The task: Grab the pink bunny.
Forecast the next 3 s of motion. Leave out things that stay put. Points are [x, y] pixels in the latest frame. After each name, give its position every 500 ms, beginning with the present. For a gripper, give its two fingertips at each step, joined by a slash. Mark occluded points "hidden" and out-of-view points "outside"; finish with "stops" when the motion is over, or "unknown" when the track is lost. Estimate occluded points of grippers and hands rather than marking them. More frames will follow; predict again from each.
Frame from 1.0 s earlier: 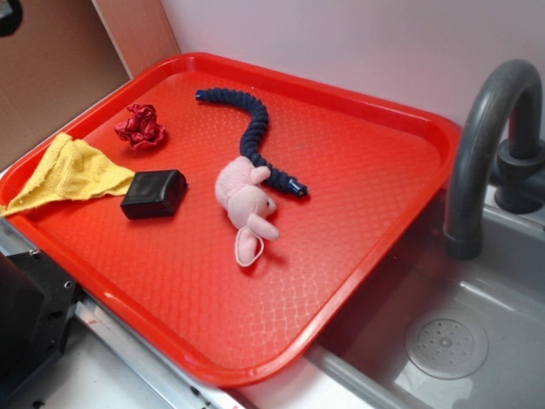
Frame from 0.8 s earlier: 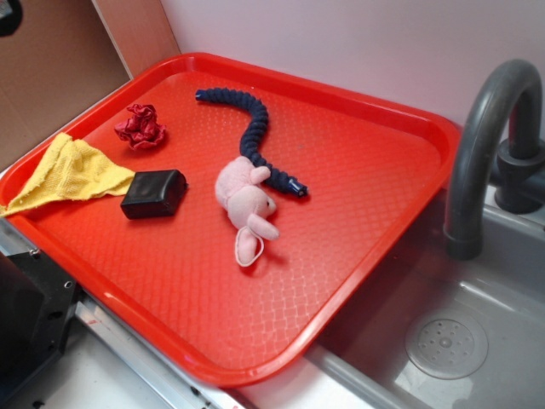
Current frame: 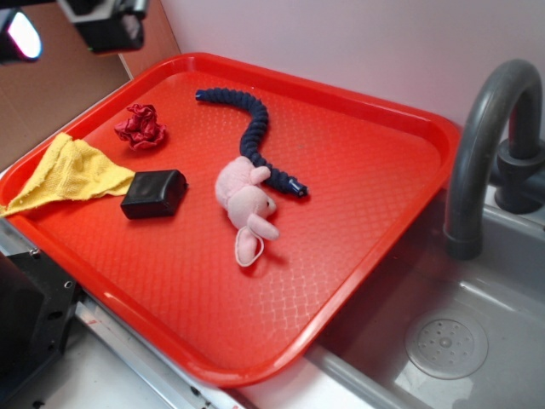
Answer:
pink plush bunny: [246, 204] [246, 204] [246, 204] [248, 207] [252, 211] [230, 199] [180, 135]
robot's right gripper: [40, 69]/[120, 53] [145, 134]/[214, 106] [189, 173]/[254, 148] [217, 199]/[283, 179] [219, 217]/[282, 200] [213, 210]/[259, 198] [169, 117]/[217, 116]

